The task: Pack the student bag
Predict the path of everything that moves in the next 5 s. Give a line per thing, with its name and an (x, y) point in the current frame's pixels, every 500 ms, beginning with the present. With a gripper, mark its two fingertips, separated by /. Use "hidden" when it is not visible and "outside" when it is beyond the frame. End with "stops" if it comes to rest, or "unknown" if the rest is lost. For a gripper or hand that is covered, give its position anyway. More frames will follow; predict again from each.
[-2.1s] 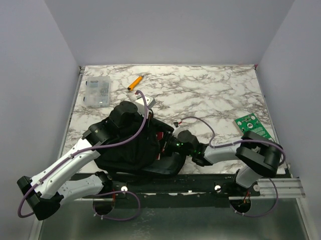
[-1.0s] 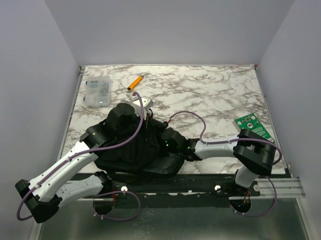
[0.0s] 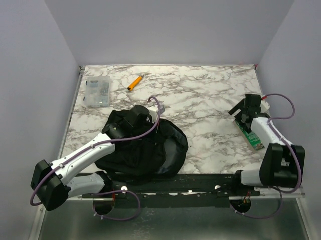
green book: (254, 131) (255, 131) (252, 131) (238, 134) (236, 134) (231, 133) (216, 133) (214, 134) stops
robot's left gripper: (165, 141)/(165, 141) (166, 147)/(172, 151) (167, 145)/(175, 150) (186, 142)/(195, 143) (201, 145)/(212, 146) (198, 146)/(209, 147) (199, 140)/(210, 138) (195, 139)/(206, 136) (196, 139)/(206, 136) (196, 127)/(207, 128) (205, 137)/(208, 137)
robot's right gripper: (232, 114)/(244, 127) (257, 114)/(266, 128) (245, 116)/(253, 130) (210, 125)/(219, 137) (246, 117)/(255, 131) (242, 123)/(249, 137) (215, 133)/(221, 147) (216, 133)/(225, 147) (217, 133)/(225, 146) (215, 132)/(223, 144) (215, 135)/(219, 143)

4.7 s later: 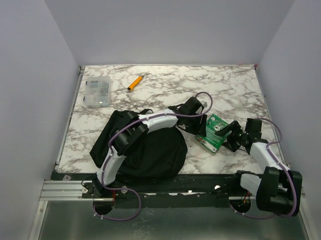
green book: (214, 134) (213, 134) (211, 127) (209, 121) (206, 113) (195, 111) (184, 109) (176, 111) (167, 111) (158, 98) (149, 88)
robot's left gripper: (198, 135)/(205, 136) (207, 136)/(209, 136) (202, 125)/(203, 125) (203, 125)/(203, 124) (179, 118)/(189, 121) (164, 120)/(171, 120) (164, 114)/(164, 117) (162, 114)/(161, 115) (160, 110)/(159, 111) (157, 100)/(157, 99) (146, 87)/(146, 87)
robot's right gripper: (215, 133)/(222, 143) (215, 136)/(219, 143) (212, 127)/(217, 140) (212, 124)/(211, 128) (220, 103)/(221, 104) (203, 108)/(203, 108) (190, 108)/(188, 109) (186, 107)/(184, 109) (175, 110)/(173, 110) (170, 103)/(168, 107) (163, 113)/(157, 117)

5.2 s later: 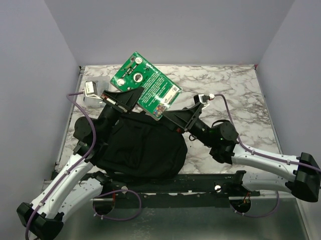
green book: (146, 86) (147, 90) (168, 97) (190, 104) (209, 111) (203, 126) (189, 136) (169, 143) (147, 147) (144, 146) (143, 147)
robot's left gripper: (142, 87)/(142, 86) (145, 91)/(145, 90) (154, 120)/(159, 118) (161, 135)/(171, 136) (172, 142)/(186, 148) (165, 147)/(171, 151) (156, 131)/(156, 131) (155, 132)/(155, 132) (156, 133)/(156, 133) stops
robot's right gripper: (163, 111)/(156, 114) (153, 103)/(152, 104) (180, 100)/(181, 102) (194, 106)/(197, 107) (207, 118)/(210, 119) (206, 134)/(209, 134) (198, 146)/(200, 146) (176, 151)/(177, 152) (147, 150)/(152, 155) (149, 150)/(154, 153) (151, 150)/(161, 154)

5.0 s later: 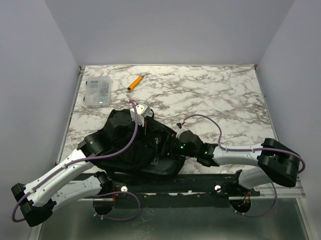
robot's left gripper: (156, 135)/(156, 135) (156, 139)/(156, 139) (161, 150)/(161, 150) (159, 159)/(164, 162) (147, 149)/(158, 155) (142, 145)/(154, 150) (141, 144)/(153, 149) (140, 142)/(152, 146) (140, 141)/(153, 145) (140, 140)/(153, 144) (148, 133)/(157, 132)
robot's right gripper: (151, 150)/(161, 154) (152, 150)/(157, 152) (177, 136)/(184, 137) (158, 123)/(167, 120) (157, 130)/(163, 124) (159, 130)/(165, 123) (158, 132)/(165, 125) (162, 125)/(165, 123) (163, 123)/(163, 123) (162, 125)/(162, 125) (167, 125)/(167, 125)

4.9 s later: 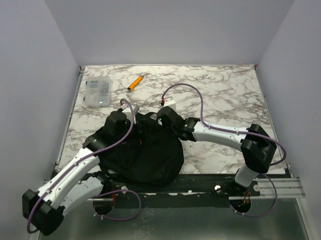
black backpack: (138, 148) (139, 149) (139, 149) (139, 149) (139, 149) (139, 150) (139, 150) (139, 150) (141, 139) (143, 134) (145, 137)
robot's left gripper: (143, 136)/(156, 137) (148, 130)/(155, 128) (162, 119)/(172, 119) (168, 132)/(180, 129) (174, 126)/(174, 126) (171, 112)/(177, 111) (169, 137)/(182, 135) (172, 134)/(173, 134) (167, 112)/(167, 112) (161, 102)/(161, 102) (165, 107)/(165, 107)
robot's right gripper: (166, 125)/(166, 125) (188, 136)/(189, 136) (188, 141)/(188, 141) (187, 140)/(187, 140) (185, 144)/(185, 144) (179, 147)/(180, 147) (178, 146)/(178, 146) (177, 147)/(177, 147) (171, 153)/(171, 152) (173, 143)/(174, 143) (180, 124)/(191, 119)

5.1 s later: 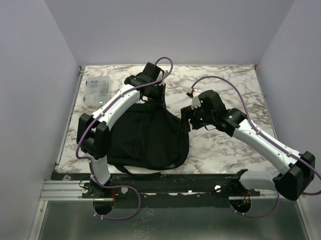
robot's left gripper: (165, 107)/(165, 107) (167, 109)/(167, 109) (166, 109)/(166, 109) (161, 108)/(171, 109) (151, 124)/(162, 127) (149, 131)/(159, 133) (148, 131)/(158, 134) (149, 137)/(159, 139) (156, 136)/(164, 137) (166, 129)/(174, 129) (170, 131)/(179, 132)
robot's right gripper: (179, 127)/(189, 122) (182, 135)/(188, 132) (190, 138)/(194, 137) (180, 140)/(189, 141) (179, 140)/(187, 143) (179, 143)/(187, 146) (172, 143)/(172, 143) (174, 144)/(178, 146) (177, 138)/(190, 138) (186, 141)/(197, 140) (188, 142)/(192, 141)

